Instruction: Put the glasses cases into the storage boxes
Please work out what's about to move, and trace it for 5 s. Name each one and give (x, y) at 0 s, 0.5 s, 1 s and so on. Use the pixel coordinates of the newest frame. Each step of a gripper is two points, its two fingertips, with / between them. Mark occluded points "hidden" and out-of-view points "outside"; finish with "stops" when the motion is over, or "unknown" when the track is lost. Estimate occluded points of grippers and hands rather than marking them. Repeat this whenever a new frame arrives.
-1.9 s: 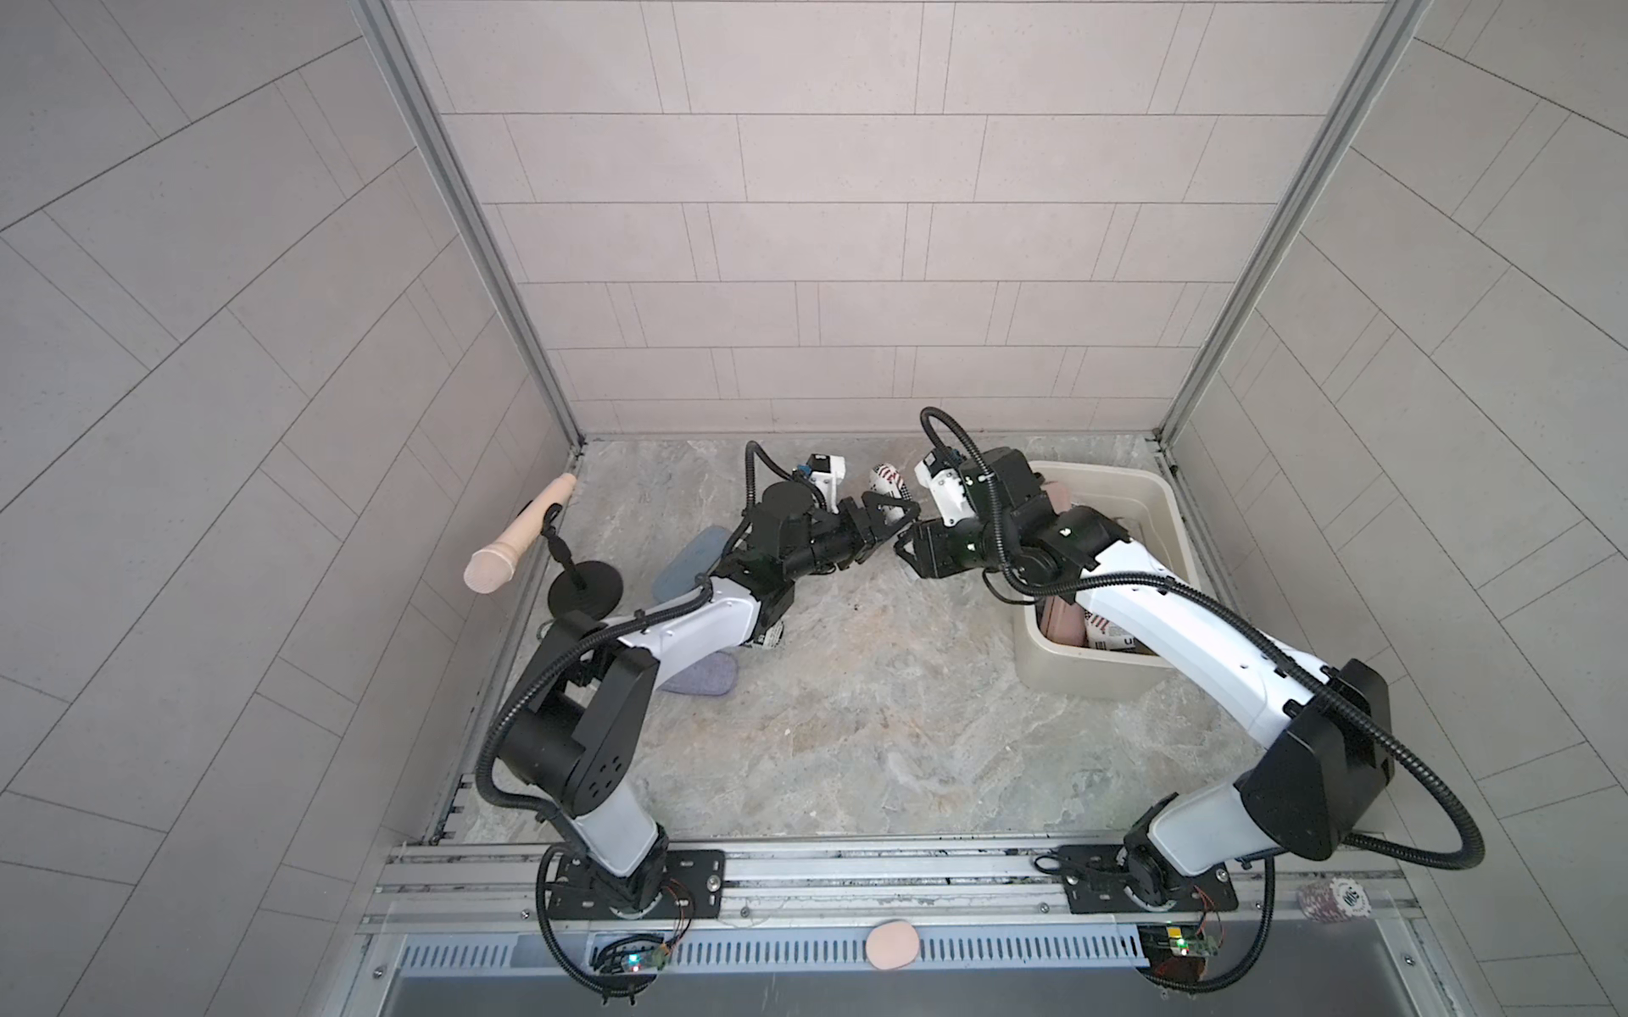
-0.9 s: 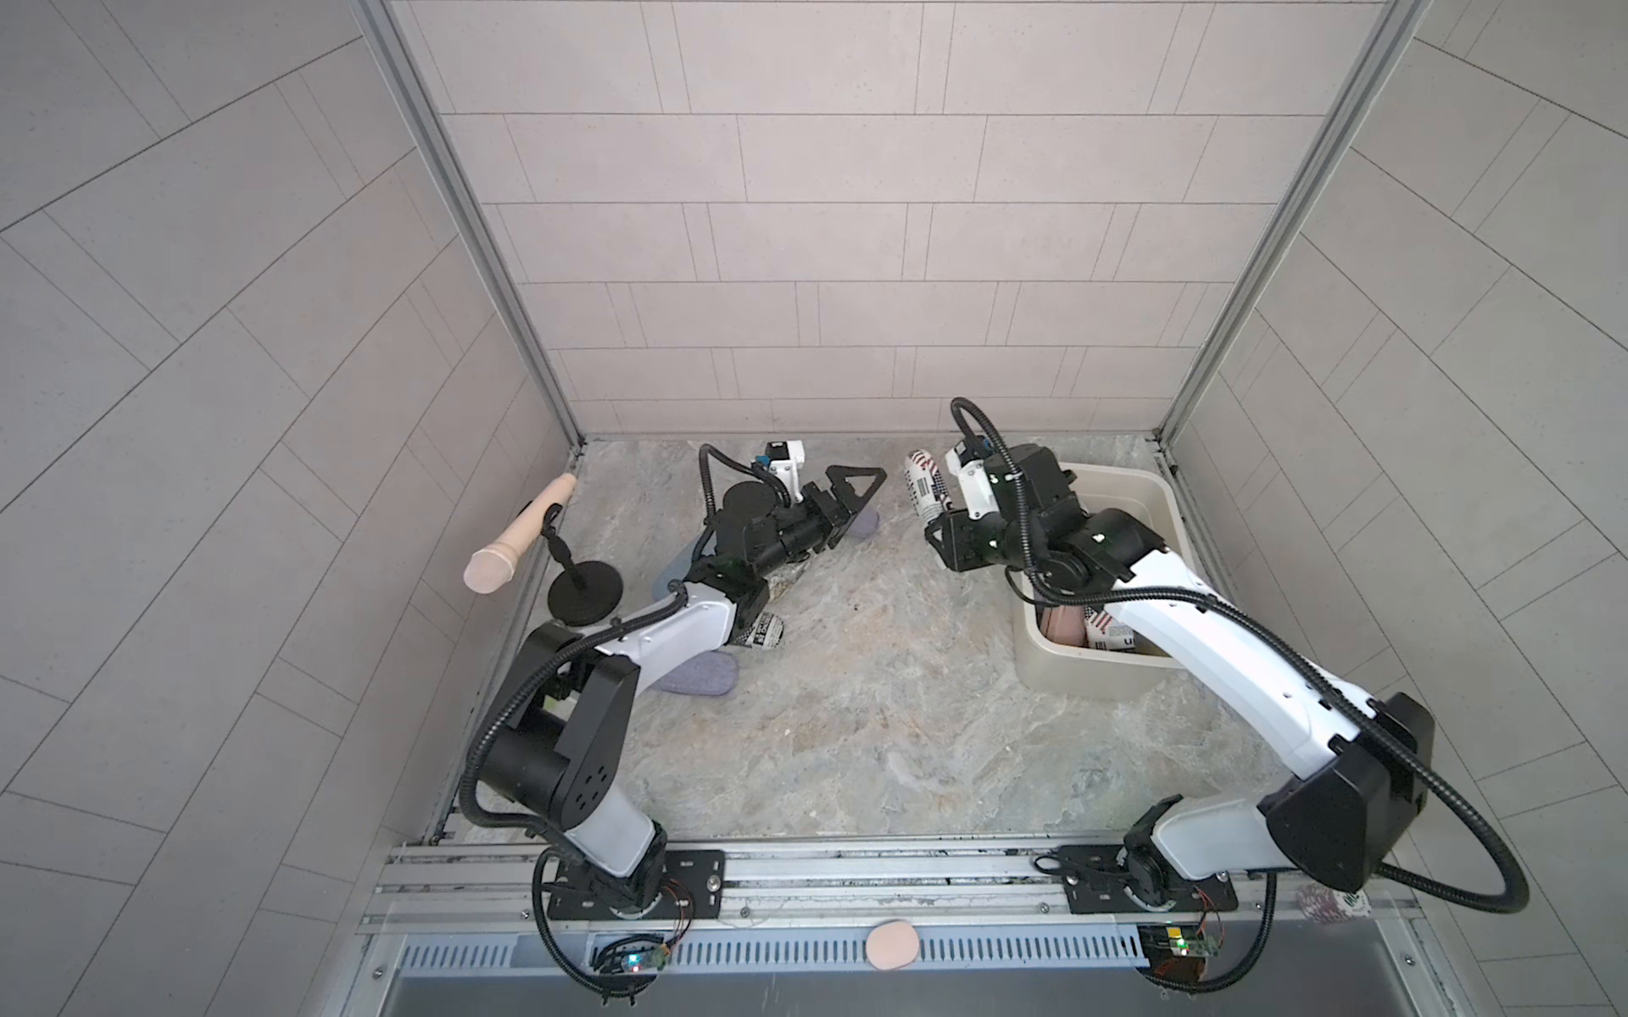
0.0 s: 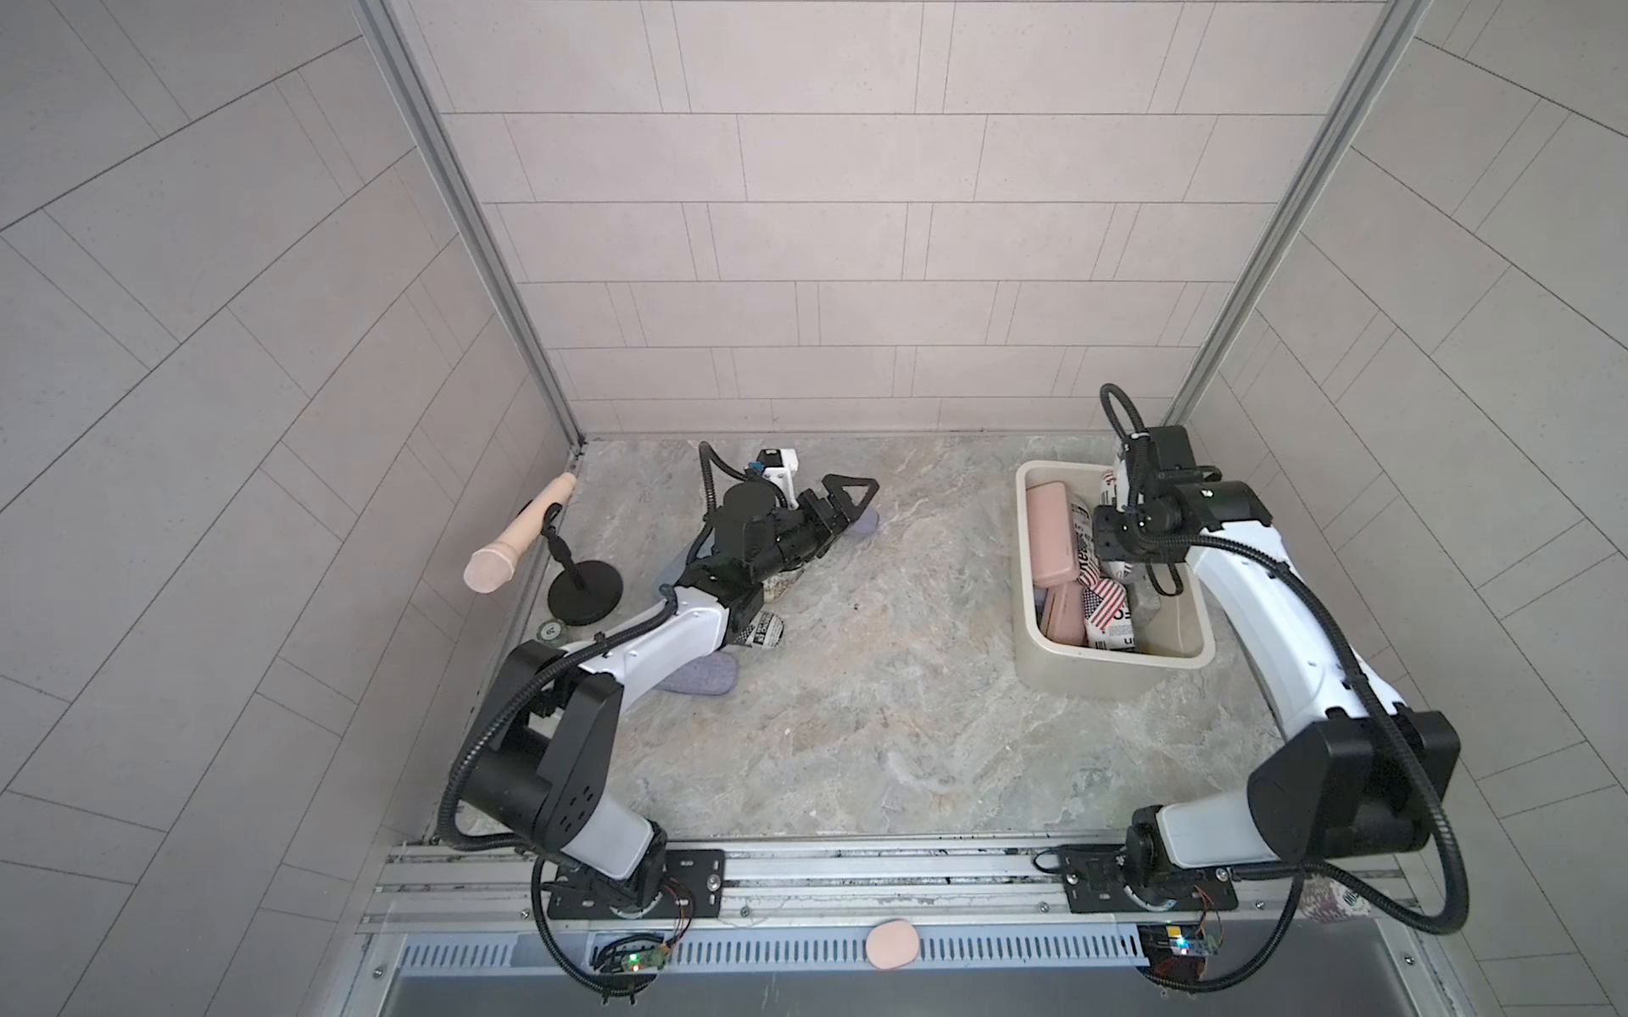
beige map-print glasses case: (784, 564) (784, 564) (784, 564) (784, 564) (784, 564) (787, 566) (795, 569) (804, 572) (804, 572) (804, 572) (839, 532)
left gripper: (850, 478)/(880, 486) (850, 481)/(880, 488) (853, 482)/(882, 495) (835, 480)/(857, 500) (810, 487)/(817, 520) (813, 532)/(817, 562) (805, 552)/(826, 576) (796, 572)/(834, 590) (790, 577)/(829, 590) (782, 580)/(826, 591) (832, 551)/(858, 567)
right gripper: (1094, 519)/(1107, 534) (1079, 524)/(1099, 536) (1082, 516)/(1094, 540) (1083, 512)/(1087, 544) (1088, 525)/(1086, 560) (1091, 545)/(1090, 583) (1077, 542)/(1082, 579) (1063, 539)/(1074, 575) (1058, 539)/(1069, 575) (1056, 539)/(1068, 575) (1039, 534)/(1053, 569)

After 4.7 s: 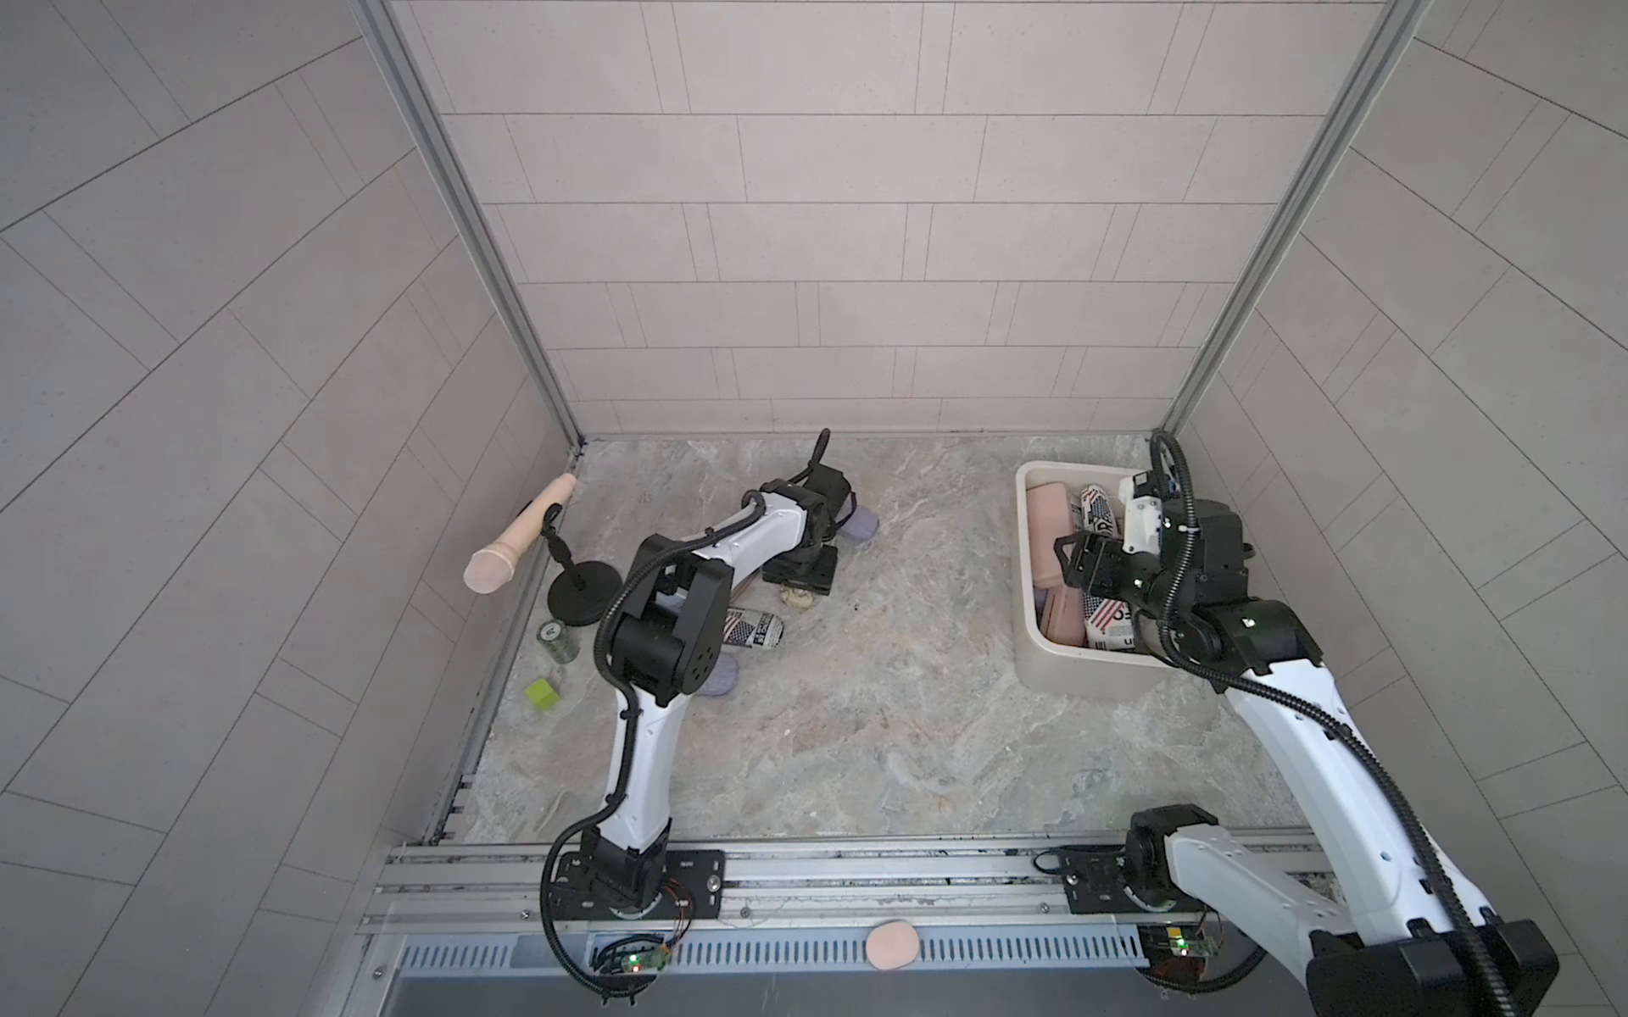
beige map-print glasses case: (804, 572) (862, 506) (893, 493) (903, 493) (917, 481) (930, 468) (962, 465) (1068, 500) (1130, 524) (1126, 530) (1122, 535)
left gripper: (778, 580)/(824, 590) (867, 531)/(880, 552) (900, 531)/(913, 547) (908, 534)/(923, 549) (901, 529)/(922, 544) (894, 525)/(920, 538) (883, 520)/(911, 532) (857, 511)/(876, 522) (840, 506)/(853, 516) stops
right gripper: (1056, 539)/(1068, 575) (1028, 531)/(1043, 564) (939, 521)/(961, 552) (903, 501)/(923, 529) (911, 482)/(932, 510) (919, 463)/(942, 491) (947, 453)/(969, 480) (1051, 481)/(1071, 504) (1113, 503)/(1131, 523) (1108, 514)/(1127, 533) (1104, 525)/(1124, 543)

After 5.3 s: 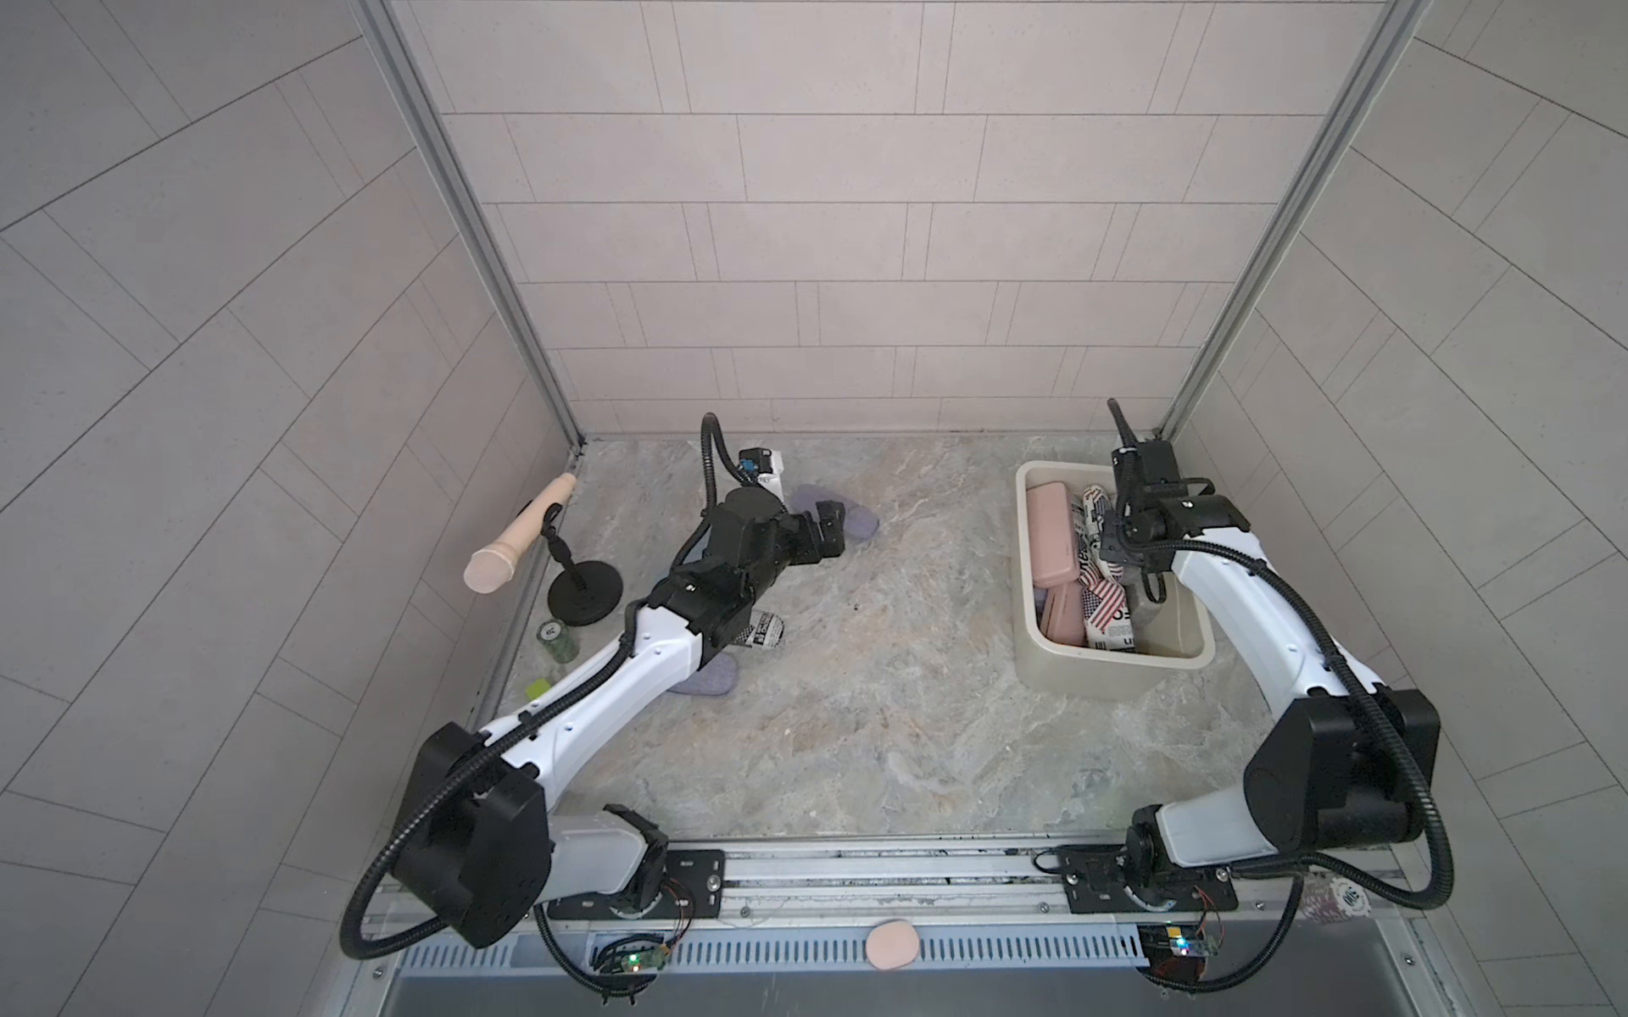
purple glasses case: (682, 669) (682, 669) (682, 669) (682, 669) (683, 672) (684, 675) hidden (837, 503) (875, 493) (903, 516) (917, 530)
left gripper: (829, 503)/(842, 514) (815, 494)/(812, 526) (783, 525)/(770, 570) (726, 616)/(710, 662) (703, 662)/(686, 709) (709, 668)/(688, 717) (762, 599)/(762, 637) (844, 537)/(842, 571) (885, 521)/(890, 544) (907, 544)/(918, 566) (920, 558)/(937, 579)
right gripper: (1102, 531)/(1122, 549) (1067, 533)/(1080, 563) (1043, 536)/(1053, 574) (1036, 540)/(1048, 578) (1032, 543)/(1046, 581) (1026, 543)/(1043, 581) (1023, 538)/(1039, 577) (1034, 533)/(1048, 573) (1043, 526)/(1053, 567) (1002, 511)/(1018, 545) (944, 502)/(966, 532)

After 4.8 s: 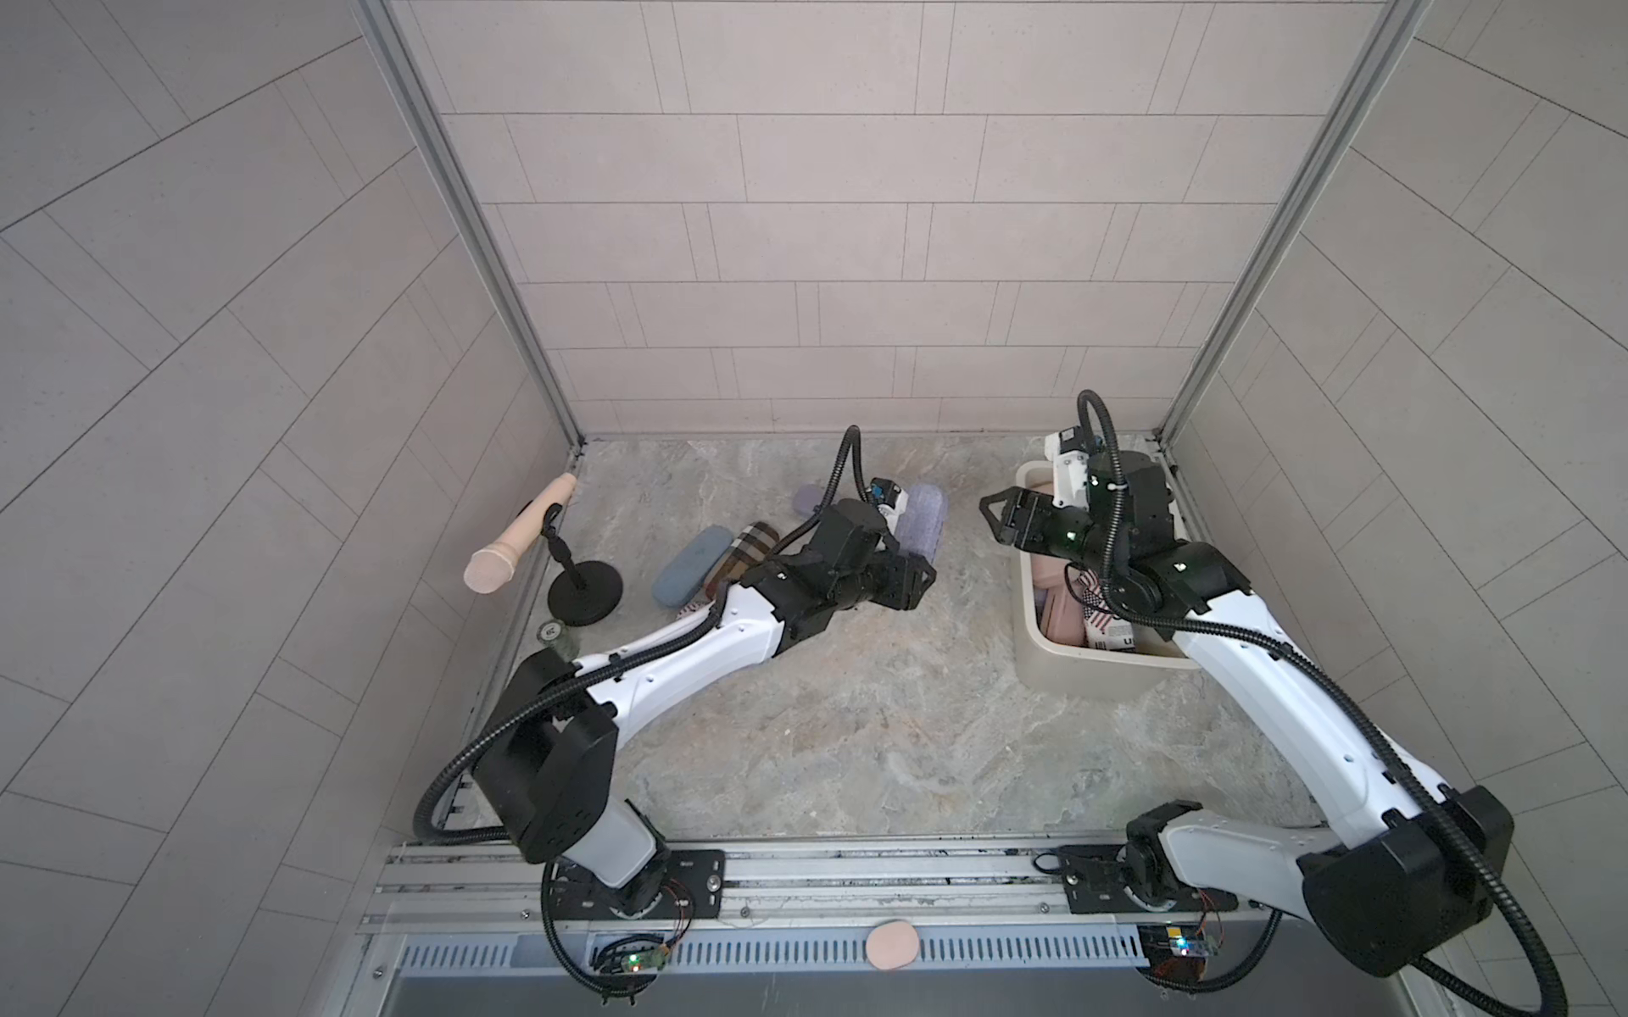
purple glasses case: (918, 529) (916, 530) (918, 526) (930, 515) (988, 512) (1103, 568) (1146, 603) (1142, 614) (1142, 615) hidden hidden
left gripper: (918, 557)/(933, 577) (921, 559)/(940, 579) (923, 557)/(946, 575) (910, 545)/(951, 568) (885, 532)/(938, 555) (861, 533)/(899, 542) (852, 534)/(883, 538) (851, 533)/(881, 538) (850, 531)/(878, 537) (831, 505)/(847, 520) (846, 499)/(856, 533)
right gripper: (979, 503)/(1000, 534) (921, 504)/(944, 534) (911, 516)/(936, 544) (915, 503)/(940, 531) (971, 489)/(993, 520) (1084, 536)/(1101, 563) (1127, 574)/(1146, 594) (1122, 583)/(1141, 605) (1117, 570)/(1130, 605) (1074, 553)/(1077, 593) (1054, 554)/(1059, 595)

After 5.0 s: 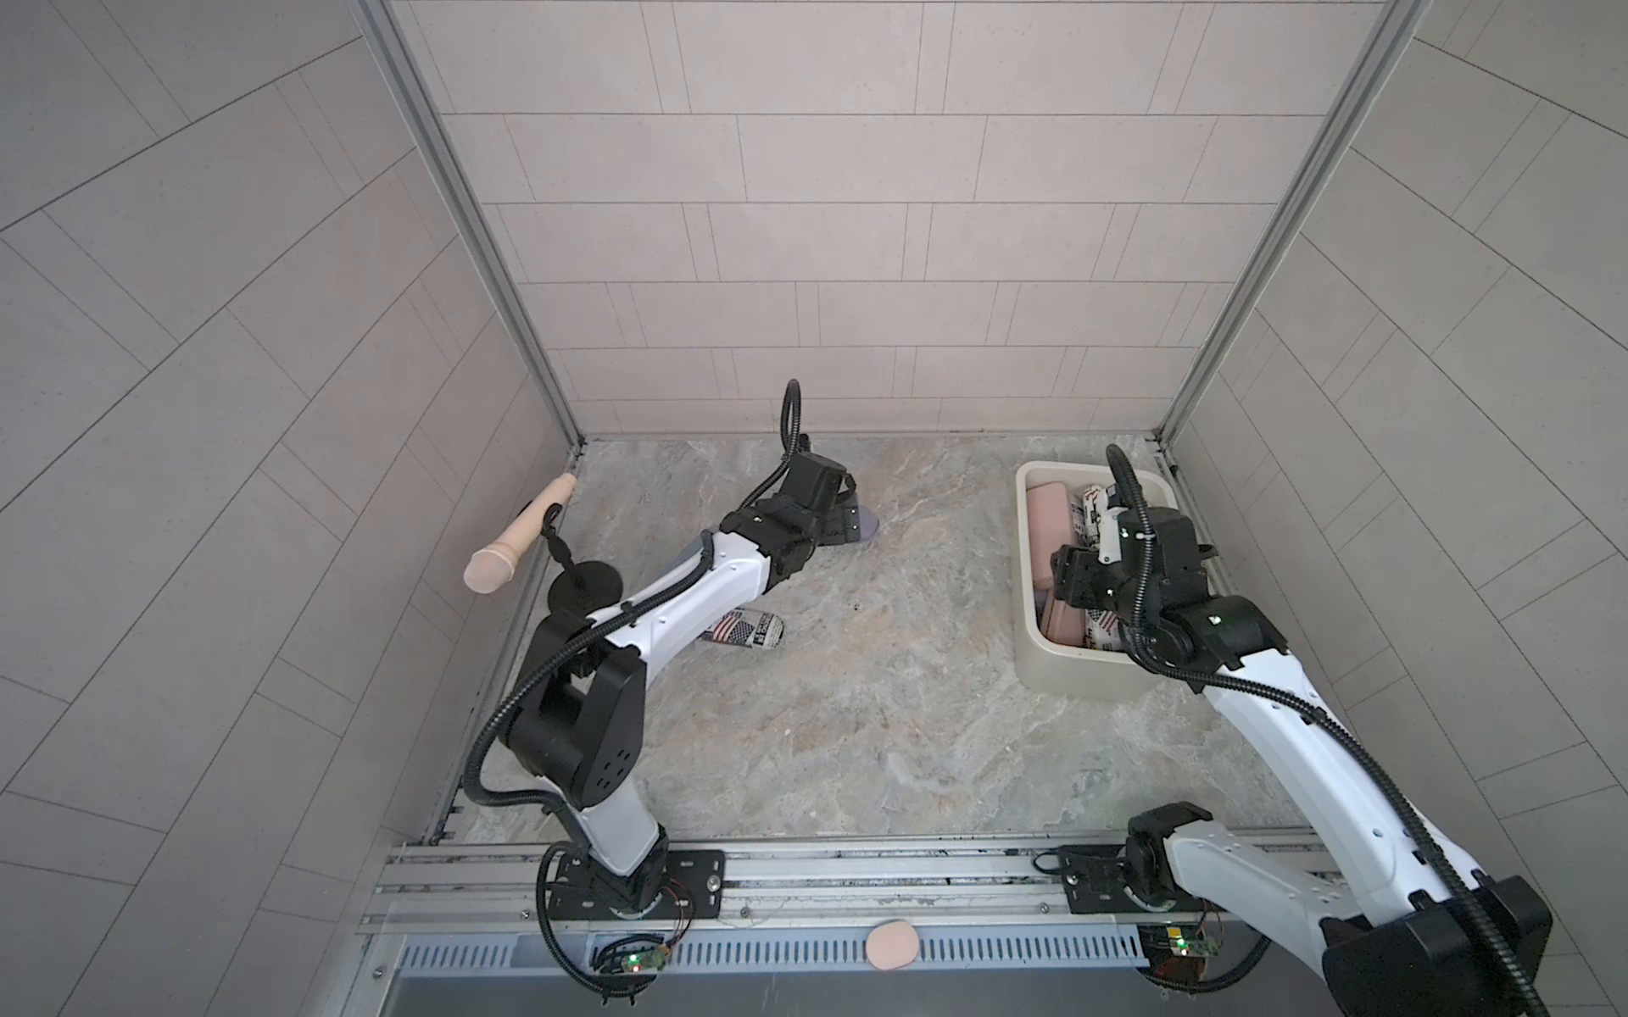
left gripper: (847, 498)/(857, 534) (862, 496)/(864, 535) (875, 496)/(874, 536) (885, 493)/(884, 530) (880, 492)/(883, 525) (868, 503)/(876, 531) (840, 513)/(858, 539) (834, 513)/(861, 535) (840, 493)/(867, 516) (836, 484)/(862, 506) (833, 500)/(860, 519)

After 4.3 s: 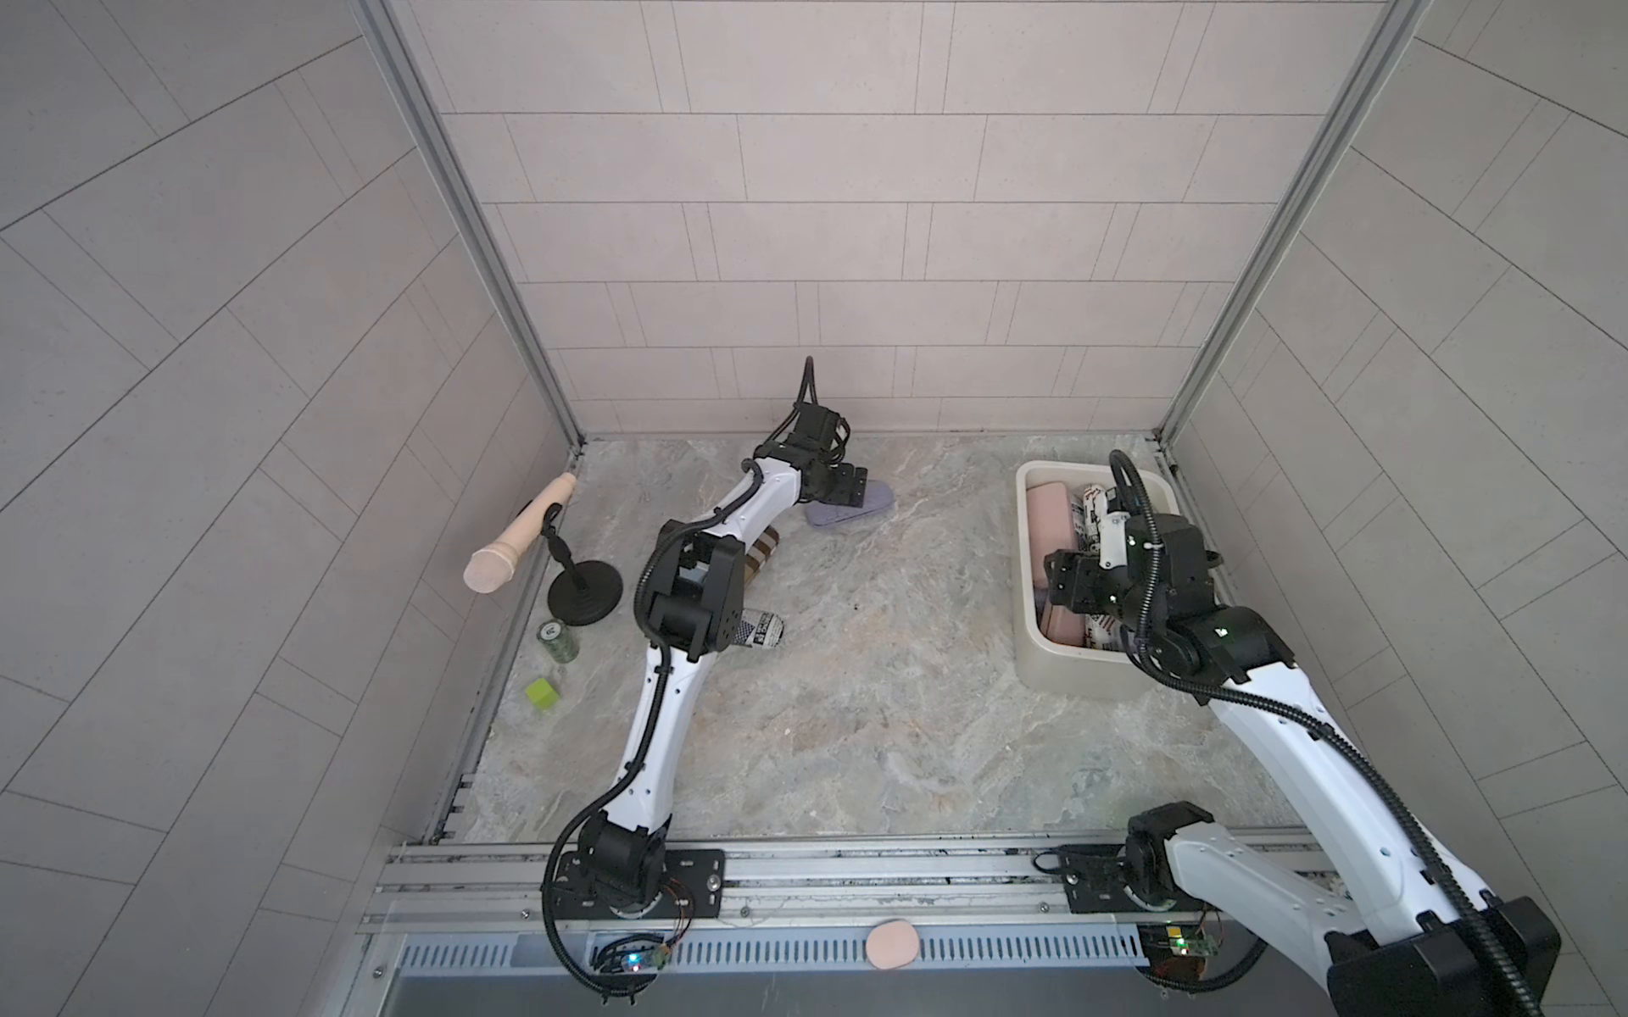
purple glasses case: (850, 503) (848, 502) (846, 501) (842, 501) (931, 521) (949, 506) (958, 508) (967, 511) (1127, 544) (1109, 595) (1100, 600)
left gripper: (837, 478)/(862, 501) (834, 494)/(860, 514) (831, 509)/(858, 526) (834, 516)/(857, 531) (928, 547)/(946, 562) (946, 539)/(969, 552) (918, 544)/(955, 561) (890, 549)/(941, 570) (776, 536)/(814, 542) stops
right gripper: (1043, 557)/(1051, 597) (1042, 557)/(1050, 597) (1041, 557)/(1049, 597) (1040, 557)/(1048, 597) (1015, 524)/(1035, 559) (961, 498)/(987, 534) (958, 497)/(982, 531) (954, 496)/(977, 529) (1104, 536)/(1114, 572) (1086, 577)/(1096, 610) (1077, 576)/(1084, 612)

